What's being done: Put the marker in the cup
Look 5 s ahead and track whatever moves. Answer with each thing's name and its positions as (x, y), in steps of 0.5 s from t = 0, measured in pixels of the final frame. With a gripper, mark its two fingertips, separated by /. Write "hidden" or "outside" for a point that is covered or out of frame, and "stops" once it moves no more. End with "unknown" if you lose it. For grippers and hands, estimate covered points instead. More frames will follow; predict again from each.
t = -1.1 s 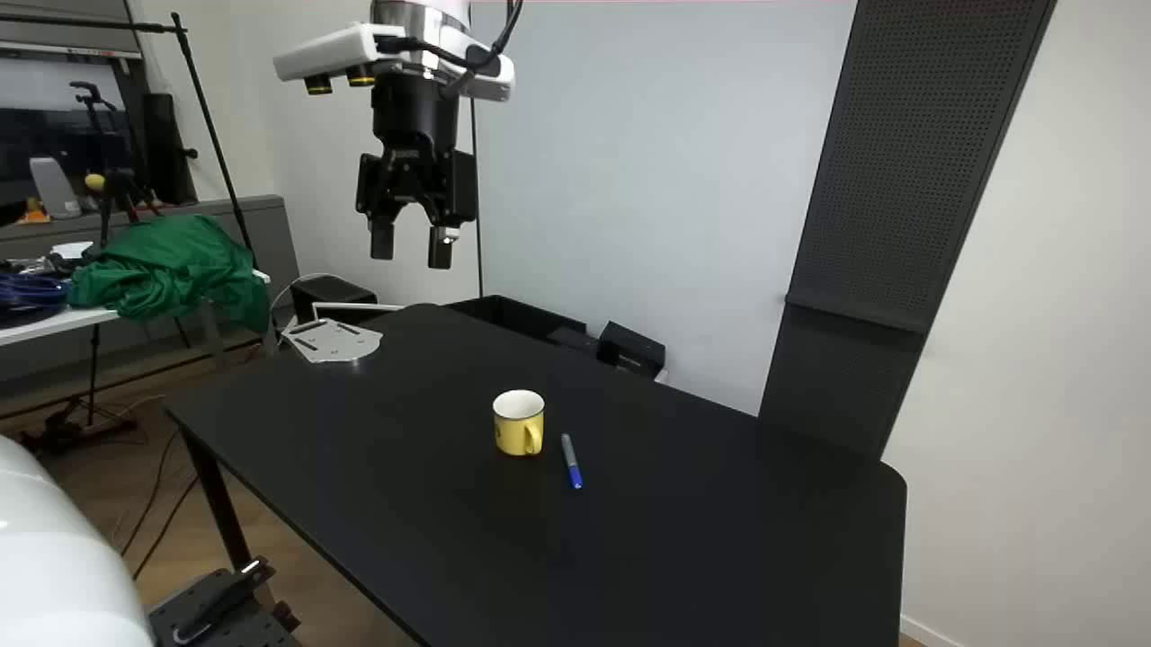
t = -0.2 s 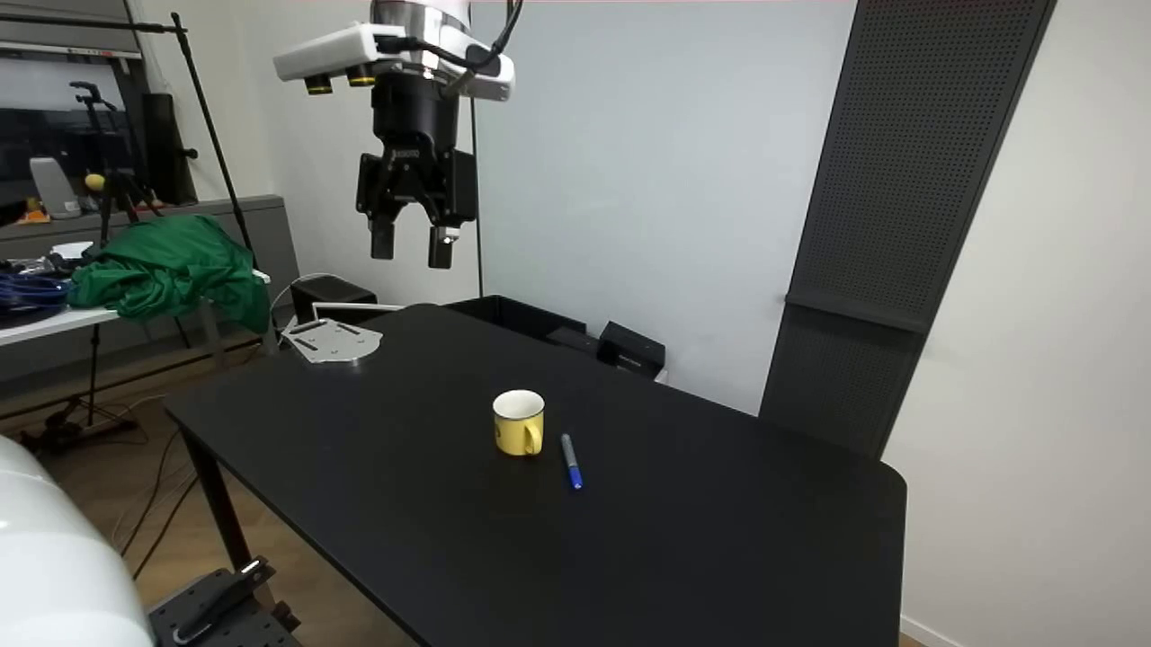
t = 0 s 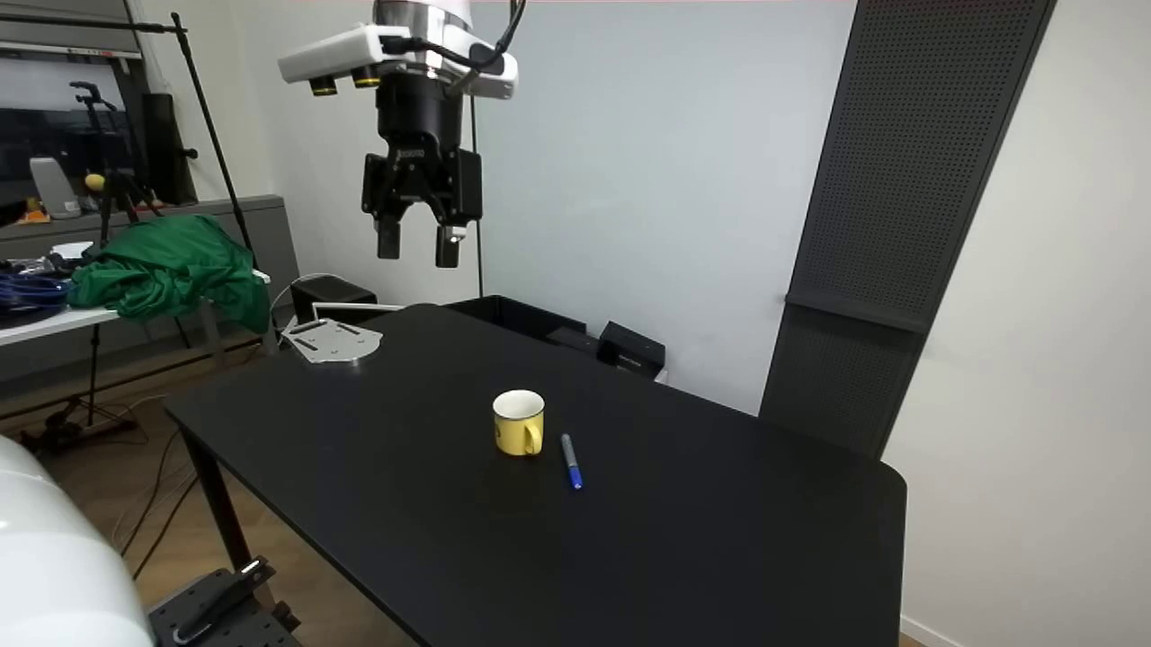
gripper: (446, 266)/(392, 258) (569, 252)/(508, 256) (607, 298)/(545, 296) (611, 300)/(550, 300) (615, 326)/(558, 331) (601, 379)/(546, 382) (605, 428)/(551, 432) (610, 429)/(556, 434) (613, 427)/(562, 435) (599, 438)/(550, 446) (587, 453)/(552, 457)

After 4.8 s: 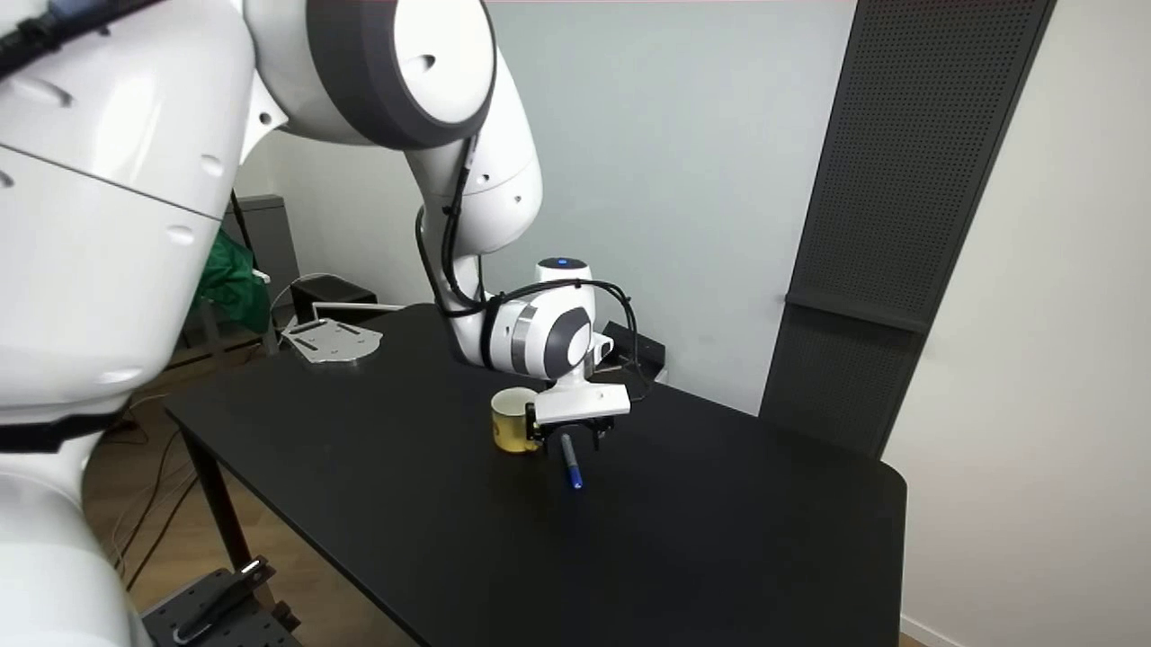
blue and grey marker: (572, 460) (573, 454) (574, 449) (573, 434) (548, 378) (529, 363) (526, 362) (524, 366) (520, 371) (518, 380) (518, 395)
gripper: (593, 446)/(548, 452) (580, 458)/(559, 461) (577, 456)/(566, 457) (578, 435)/(567, 436) (554, 381)/(542, 383) (531, 374)/(519, 375) (531, 378)/(519, 378) (535, 387)/(522, 387) (526, 392)/(514, 392) stops

